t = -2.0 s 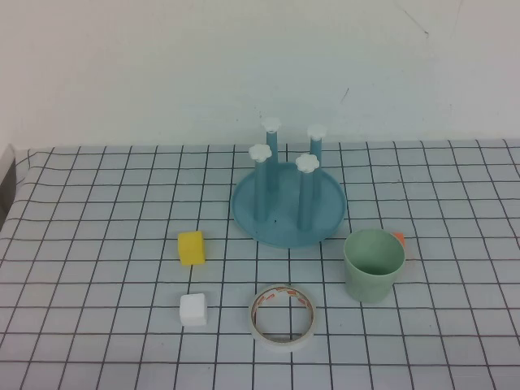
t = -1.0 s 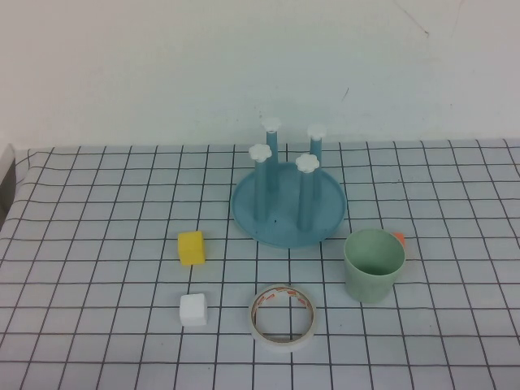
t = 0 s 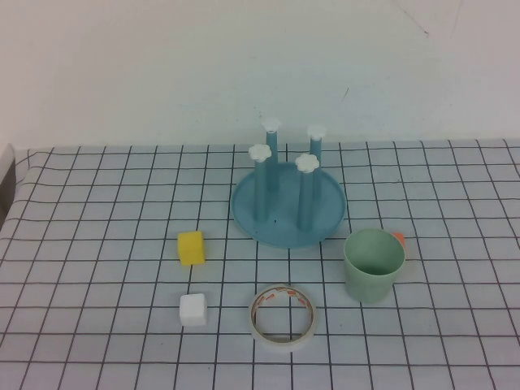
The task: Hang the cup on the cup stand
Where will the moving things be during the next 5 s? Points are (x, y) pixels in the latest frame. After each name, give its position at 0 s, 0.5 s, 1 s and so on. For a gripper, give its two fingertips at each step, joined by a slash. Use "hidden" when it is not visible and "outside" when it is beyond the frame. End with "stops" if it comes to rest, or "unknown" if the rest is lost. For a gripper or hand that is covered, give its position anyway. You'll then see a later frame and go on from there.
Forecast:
light green cup: (374, 265) (374, 265) (374, 265) (374, 265) (374, 265) (374, 265) (370, 258) (367, 203) (320, 70) (261, 128) (260, 119)
robot's left gripper: outside outside outside outside outside outside outside (18, 245)/(18, 245) (85, 175)/(85, 174) (104, 181)/(104, 181) (151, 192)/(162, 175)
robot's right gripper: outside outside outside (518, 244)/(518, 244) (409, 237)/(425, 233) (386, 254)/(415, 249) (388, 265)/(394, 264) (385, 210)/(387, 210) (335, 80)/(336, 81) (278, 130)/(280, 130) (277, 122)/(279, 122)

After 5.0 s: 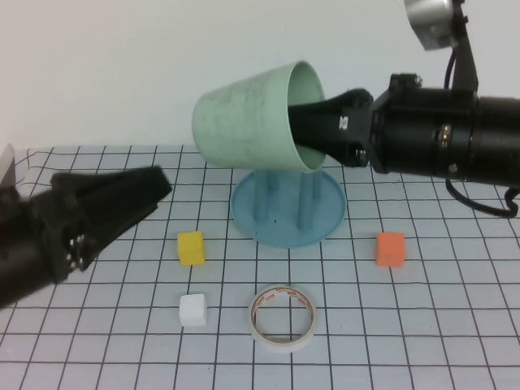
light green cup: (260, 119) (268, 86) (273, 87) (280, 84) (307, 62) (328, 79) (346, 123) (363, 167) (371, 142) (376, 100) (330, 122)
robot's left gripper: (151, 192)/(162, 175) (152, 118)/(167, 90) (156, 249)/(168, 250) (63, 186)/(63, 186) (178, 111)/(179, 111) (200, 141)/(200, 141) (289, 193)/(289, 193) (321, 219)/(324, 181) (318, 180)/(312, 132) (335, 151)/(320, 95) (323, 148)/(303, 90)
robot's right gripper: (277, 122)/(279, 122) (285, 92)/(287, 93) (292, 88)/(293, 88) (296, 86)/(298, 86) (314, 77)/(316, 77) (382, 125)/(384, 125) (379, 178)/(380, 178) (378, 177)/(380, 177) (377, 174)/(378, 174) (385, 101)/(387, 101) (339, 126)/(341, 126)

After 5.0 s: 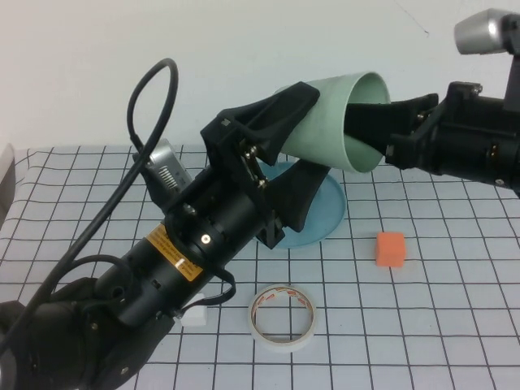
light green cup: (330, 122) (309, 153) (316, 161) (299, 145) (301, 70) (271, 43) (262, 62) (266, 88) (270, 106) (267, 109) (267, 102)
robot's left gripper: (323, 148)/(303, 90) (321, 146)/(306, 94) (323, 147)/(316, 101) (310, 135)/(307, 93) (309, 35)/(329, 9) outside/(310, 26) (254, 52)/(295, 76) (264, 52)/(301, 73) (267, 89)/(300, 109) (258, 100)/(293, 114) (256, 76)/(292, 92)
robot's right gripper: (339, 126)/(341, 126) (316, 143)/(317, 142) (314, 146)/(317, 142) (311, 153)/(342, 111) (362, 232)/(383, 191) (436, 270)/(436, 268) (500, 308)/(500, 307) (513, 330)/(513, 329) (516, 338)/(516, 337) (516, 338)/(516, 337) (516, 333)/(516, 332)

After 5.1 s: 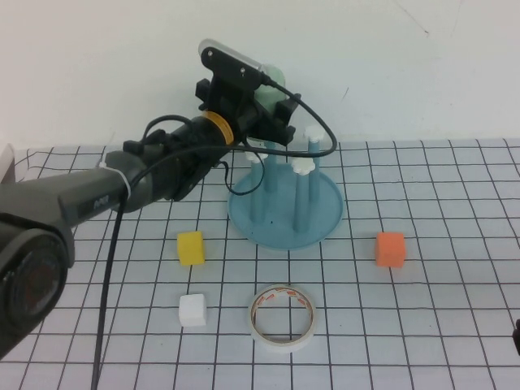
light green cup: (267, 99) (268, 117) (275, 148) stops
robot's left gripper: (259, 80)/(295, 97) (256, 96)/(295, 109) (262, 97)/(300, 107) outside outside outside outside outside outside outside outside
robot's right gripper: (516, 333)/(516, 332) (516, 339)/(516, 339) (516, 341)/(517, 341) outside outside outside stops

